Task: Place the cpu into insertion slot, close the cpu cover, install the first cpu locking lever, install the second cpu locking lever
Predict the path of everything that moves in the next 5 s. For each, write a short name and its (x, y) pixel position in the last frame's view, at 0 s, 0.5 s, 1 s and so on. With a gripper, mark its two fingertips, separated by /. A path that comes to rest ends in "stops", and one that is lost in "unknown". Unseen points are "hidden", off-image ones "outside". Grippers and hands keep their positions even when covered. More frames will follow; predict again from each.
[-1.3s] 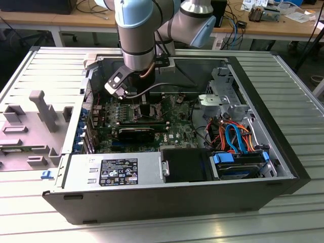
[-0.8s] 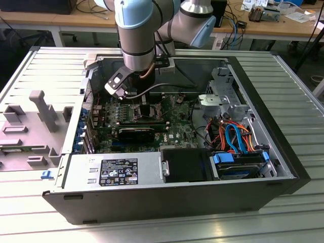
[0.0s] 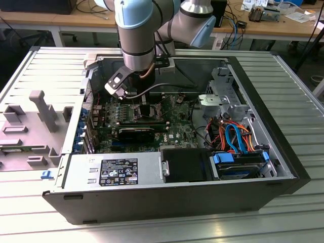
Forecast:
gripper: (146, 117)/(145, 107) (146, 117)/(145, 107) (146, 118)/(145, 106) (146, 114)/(145, 103) (150, 110)/(150, 108) (148, 109)/(148, 109) (149, 109)/(149, 109) (149, 109)/(149, 109) (149, 108)/(149, 108) (149, 105)/(149, 105) (149, 101)/(149, 100)

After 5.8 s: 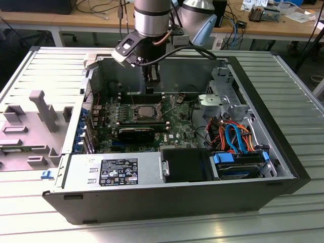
metal CPU socket cover: (166, 106) (166, 106) (166, 106) (166, 106) (166, 106) (166, 106) (166, 106) (164, 105) (162, 105) (160, 104) (159, 104)
gripper: (149, 94)/(149, 93) (149, 93)/(149, 93) (151, 93)/(151, 93) (158, 94)/(158, 93) (169, 95)/(169, 95) (176, 96)/(176, 96) (181, 99)/(181, 99) (181, 101)/(181, 101) (175, 102)/(175, 102) (168, 102)/(168, 102) (165, 102)/(165, 102)

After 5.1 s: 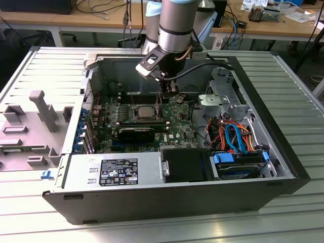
metal CPU socket cover: (158, 104) (156, 104) (154, 105) (150, 106) (149, 107) (148, 108) (147, 110) stops
gripper: (164, 102)/(164, 102) (161, 103)/(161, 102) (157, 103)/(157, 103) (150, 105)/(150, 105) (147, 107)/(147, 107) (144, 110)/(144, 110) (143, 113)/(143, 112) stops

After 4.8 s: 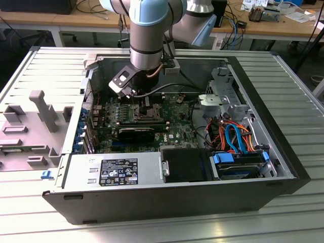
gripper: (143, 114)/(143, 114) (144, 112)/(144, 112) (145, 107)/(145, 107) stops

